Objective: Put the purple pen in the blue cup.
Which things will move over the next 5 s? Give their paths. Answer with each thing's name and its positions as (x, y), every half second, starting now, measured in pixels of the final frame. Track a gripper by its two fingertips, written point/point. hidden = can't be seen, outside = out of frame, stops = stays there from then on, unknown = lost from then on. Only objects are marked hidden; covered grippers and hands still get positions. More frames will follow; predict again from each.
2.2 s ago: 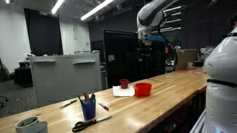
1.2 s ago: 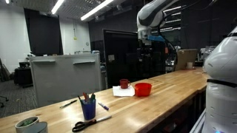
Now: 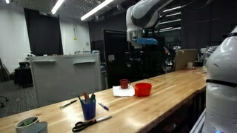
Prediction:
gripper: (139, 69)/(130, 72) (128, 76)/(117, 79) (128, 78)/(116, 81) (121, 85)/(110, 89) (114, 92)/(103, 96) (112, 96)/(100, 99) (112, 99)/(101, 102) (114, 101)/(103, 105) (114, 103)/(104, 107) (114, 104)/(104, 108) (109, 106)/(105, 108)

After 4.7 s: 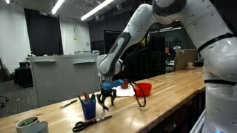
purple pen: (104, 106) (105, 106) (109, 98) (113, 91) (115, 87) (118, 83) (119, 82) (117, 78) (116, 74) (115, 73) (112, 73)
gripper: (112, 105)/(104, 108) (107, 107)/(106, 107) (109, 104)/(108, 104) (119, 87)/(118, 88) (132, 71)/(132, 71) (124, 71)/(124, 72) (123, 82)/(122, 82) (121, 78)/(121, 79) (120, 73)/(120, 74) (119, 71)/(119, 73) (118, 71)/(119, 73)

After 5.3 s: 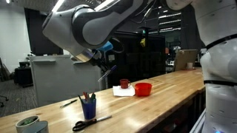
purple pen: (107, 74) (102, 77) (97, 81) (93, 85) (94, 90) (95, 94) (96, 96) stops
gripper: (112, 71)/(113, 72) (101, 73)/(102, 74) (96, 76)/(97, 76) (95, 79)/(96, 79) (95, 82)/(97, 83) (96, 87)/(98, 87) (93, 86)/(101, 89) (87, 85)/(99, 89) (86, 76)/(95, 81) (92, 77)/(99, 82) (95, 82)/(102, 89)

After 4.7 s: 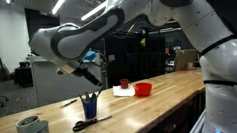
purple pen: (97, 97) (97, 97) (97, 97) (97, 97) (97, 97) (97, 97) (97, 97) (96, 98) (96, 99) (94, 100) (92, 102)
gripper: (94, 78)/(101, 84) (96, 86)/(102, 93) (98, 92)/(104, 100) (100, 89)/(106, 97) (101, 81)/(106, 87) (103, 84)/(106, 87) (101, 83)/(107, 88) (100, 89)/(107, 97) (103, 90)/(106, 93) (102, 90)/(103, 90) (99, 94)/(100, 95)

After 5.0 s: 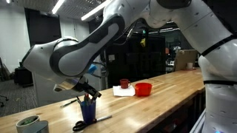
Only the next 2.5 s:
gripper: (99, 94)/(100, 95) (97, 94)/(99, 96) (91, 84)/(97, 89) (100, 73)/(103, 78) (111, 73)/(109, 78) (123, 75)/(119, 79)

